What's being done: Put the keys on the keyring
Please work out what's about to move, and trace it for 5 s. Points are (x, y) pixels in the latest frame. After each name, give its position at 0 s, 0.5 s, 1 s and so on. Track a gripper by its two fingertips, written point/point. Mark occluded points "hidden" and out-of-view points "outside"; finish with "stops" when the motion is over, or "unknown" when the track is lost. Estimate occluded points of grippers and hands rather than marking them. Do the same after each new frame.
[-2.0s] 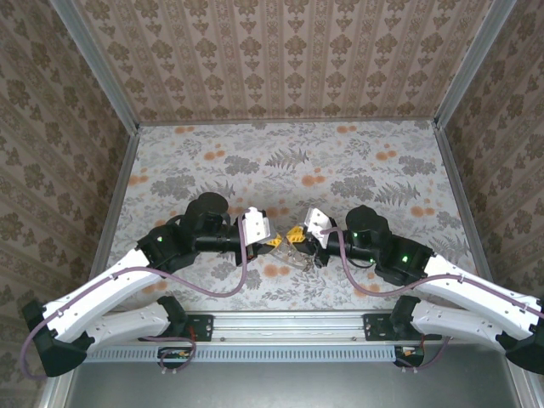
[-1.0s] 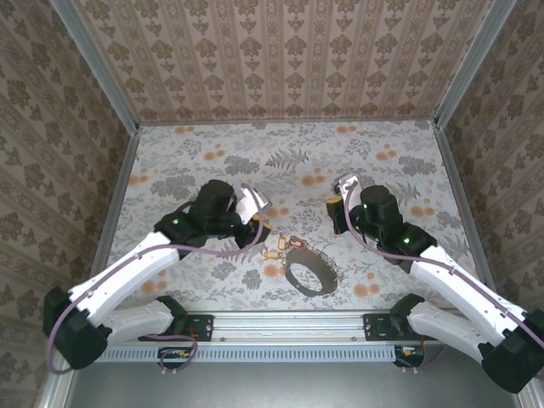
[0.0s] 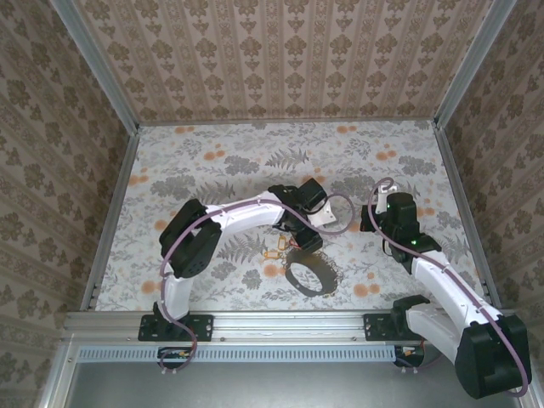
metal keyring plate with rings and tags: (311, 271) (311, 271) (311, 271) (311, 271) (310, 271) (302, 269) (298, 259) (293, 240) (290, 239) stops
key with red tag: hidden hidden hidden (368, 212) (371, 212) hidden hidden (324, 230) (306, 243) hidden hidden
robot's left gripper: (310, 238)/(316, 248) (314, 245)/(317, 251) (315, 250)/(317, 256) (314, 250)/(316, 254) (313, 250)/(315, 255) (312, 250)/(313, 250) (302, 238)/(302, 238) (294, 225)/(294, 226) (291, 224)/(291, 225) (288, 221)/(288, 221) (285, 220)/(285, 221)
robot's right gripper: (365, 207)/(365, 207) (367, 205)/(368, 205) (373, 205)/(374, 205) (374, 205)/(374, 205) (374, 205)/(375, 205) (375, 204)/(375, 204) (367, 208)/(368, 208) (326, 226)/(326, 225) (307, 236)/(307, 235) (309, 226)/(309, 225) (311, 235)/(311, 235)

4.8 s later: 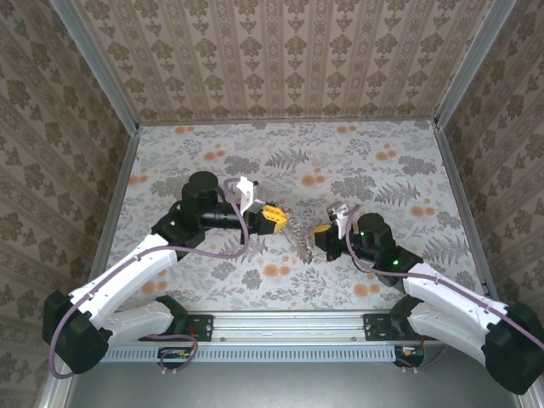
metal keyring plate with rings and tags: (294, 235) (287, 236) (286, 243) (289, 251) (289, 251) (289, 251) (293, 254) stops
robot's left gripper: (286, 220)/(286, 221) (283, 220)/(283, 221) (283, 222)/(283, 223) (286, 230)/(286, 230) (287, 231)/(287, 232) (287, 231)/(287, 232) (288, 234)/(288, 235) (288, 233)/(288, 234) (287, 235)/(287, 235) (291, 237)/(291, 238) (291, 235)/(292, 241)
robot's right gripper: (311, 232)/(311, 231) (308, 239)/(313, 237) (306, 229)/(310, 220) (295, 236)/(296, 227) (290, 238)/(291, 232) (292, 237)/(292, 230) (292, 234)/(293, 229) (292, 234)/(293, 230) (291, 237)/(291, 236) (294, 240)/(294, 239) (293, 241)/(293, 240)

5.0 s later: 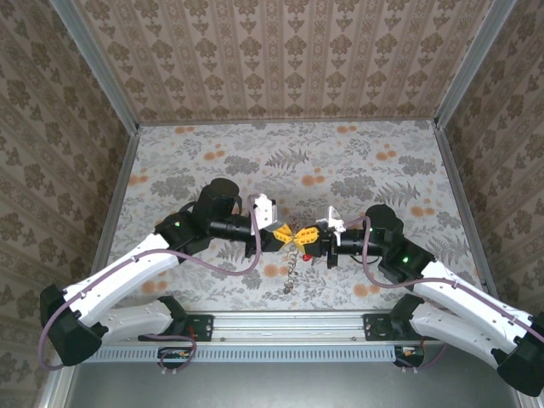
metal keyring plate with rings and tags: (292, 257) (294, 255) (294, 252) (290, 250) (286, 250) (287, 246) (293, 244) (292, 246) (292, 254) stops
robot's left gripper: (291, 236)/(291, 241) (291, 237)/(291, 237) (286, 230)/(286, 231) (287, 229)/(287, 230) (288, 229)/(288, 230) (290, 226)/(290, 238) (280, 216)/(283, 228) (283, 222)/(284, 234) (285, 226)/(286, 236) (289, 233)/(289, 235) (289, 238)/(289, 238)
robot's right gripper: (293, 241)/(293, 240) (293, 239)/(293, 238) (296, 241)/(297, 231) (292, 237)/(292, 230) (289, 234)/(289, 231) (293, 230)/(293, 229) (294, 224)/(295, 223) (292, 229)/(292, 228) (293, 237)/(293, 236) stops

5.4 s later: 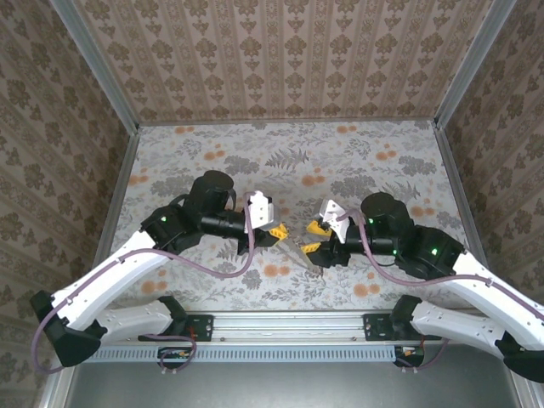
metal keyring plate with rings and tags: (298, 252) (295, 246) (294, 241) (297, 238) (298, 232) (299, 231) (301, 227) (301, 223) (286, 225) (271, 227) (268, 238)
robot's left gripper: (286, 235)/(286, 236) (286, 223)/(286, 224) (288, 221)/(289, 222) (291, 213)/(292, 214) (291, 209)/(291, 209) (292, 205)/(292, 206) (293, 202)/(293, 203) (294, 202)/(295, 202) (294, 202)/(294, 203) (272, 208)/(273, 208) (278, 219)/(278, 220)
robot's right gripper: (301, 248)/(307, 230) (293, 244)/(301, 228) (297, 234)/(298, 232) (300, 229)/(301, 227) (300, 224)/(302, 222) (301, 222)/(303, 220) (301, 220)/(303, 218) (298, 217)/(300, 215) (295, 220)/(301, 214) (302, 225)/(311, 212) (293, 233)/(296, 223)

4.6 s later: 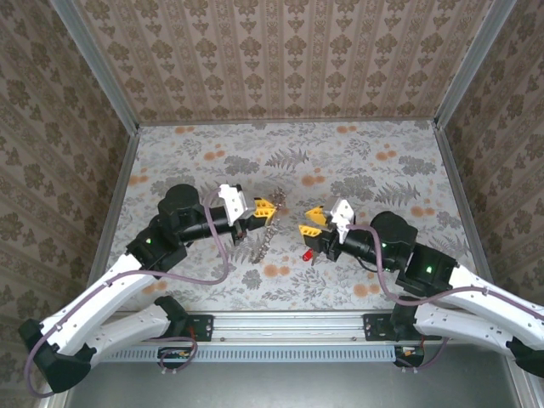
metal keyring plate with rings and tags: (268, 227) (269, 241) (280, 251) (281, 251) (280, 246) (281, 238) (283, 239) (281, 242) (280, 244) (278, 249) (271, 251)
robot's left gripper: (274, 209)/(274, 210) (279, 220)/(279, 221) (281, 224)/(281, 225) (282, 225)/(282, 226) (282, 222)/(282, 224) (277, 212)/(279, 221) (277, 214)/(280, 224) (284, 222)/(285, 229) (285, 227)/(285, 227) (277, 229)/(277, 230) (273, 231)/(273, 231)
robot's right gripper: (299, 226)/(306, 215) (294, 235)/(297, 225) (290, 233)/(292, 223) (287, 228)/(290, 218) (288, 224)/(288, 223) (285, 212)/(285, 211) (290, 218)/(290, 217) (287, 224)/(287, 223) (288, 228)/(290, 221) (312, 231)/(327, 214) (318, 237)/(337, 230)

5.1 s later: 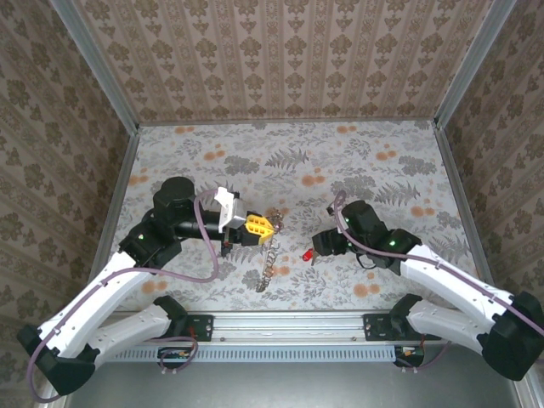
metal keyring plate with rings and tags: (269, 251) (264, 240) (264, 240) (260, 237) (259, 236) (261, 236) (259, 236) (259, 236) (266, 243) (275, 252) (275, 254)
key with red tag: (310, 255) (310, 255) (310, 255) (310, 255) (310, 255) (311, 256) (311, 257) hidden (293, 241) (279, 240) (273, 243)
robot's left gripper: (273, 231)/(273, 232) (265, 220)/(266, 220) (256, 216)/(257, 217) (254, 216)/(255, 216) (254, 214)/(254, 215) (254, 215)/(254, 215) (254, 215)/(254, 216) (254, 215)/(254, 216) (264, 224)/(264, 225) (272, 233)/(273, 234) (272, 232)/(272, 233)
robot's right gripper: (316, 239)/(334, 232) (311, 250)/(327, 245) (307, 251)/(318, 247) (310, 252)/(318, 246) (308, 252)/(314, 247) (309, 253)/(315, 249) (311, 251)/(313, 249) (310, 246)/(311, 245) (296, 235)/(297, 234) (280, 235)/(280, 235) (275, 240)/(275, 239)

